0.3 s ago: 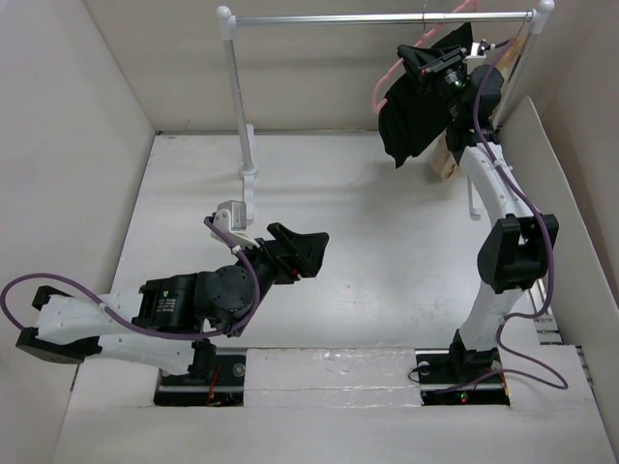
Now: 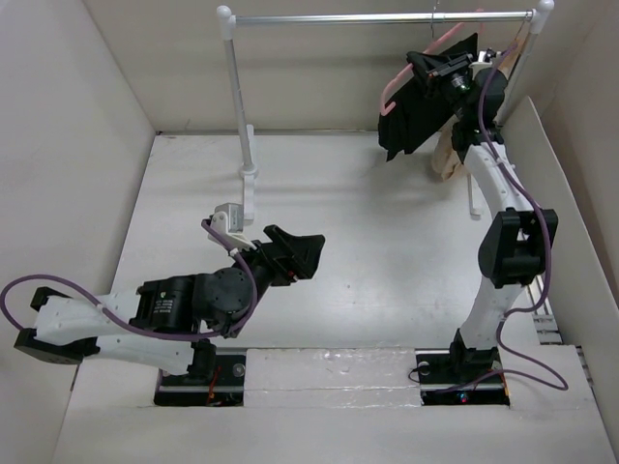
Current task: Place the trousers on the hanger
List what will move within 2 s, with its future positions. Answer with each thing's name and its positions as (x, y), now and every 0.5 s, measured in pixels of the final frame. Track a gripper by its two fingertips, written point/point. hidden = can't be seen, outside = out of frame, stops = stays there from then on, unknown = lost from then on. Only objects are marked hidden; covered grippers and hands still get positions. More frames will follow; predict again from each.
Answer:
pink hanger: (431, 64) (440, 69) (418, 70) (436, 74) (425, 74)
black trousers: (425, 102) (436, 110) (395, 112) (434, 110) (403, 114)
robot's left gripper: (289, 241)/(322, 236) (293, 243)/(328, 239) (291, 241)/(328, 237) (295, 208)/(341, 206) (272, 232)/(310, 227)
robot's right gripper: (411, 53)/(410, 55) (421, 56)/(419, 68) (434, 45)/(438, 67) (429, 101)/(451, 112) (437, 265)/(469, 263)

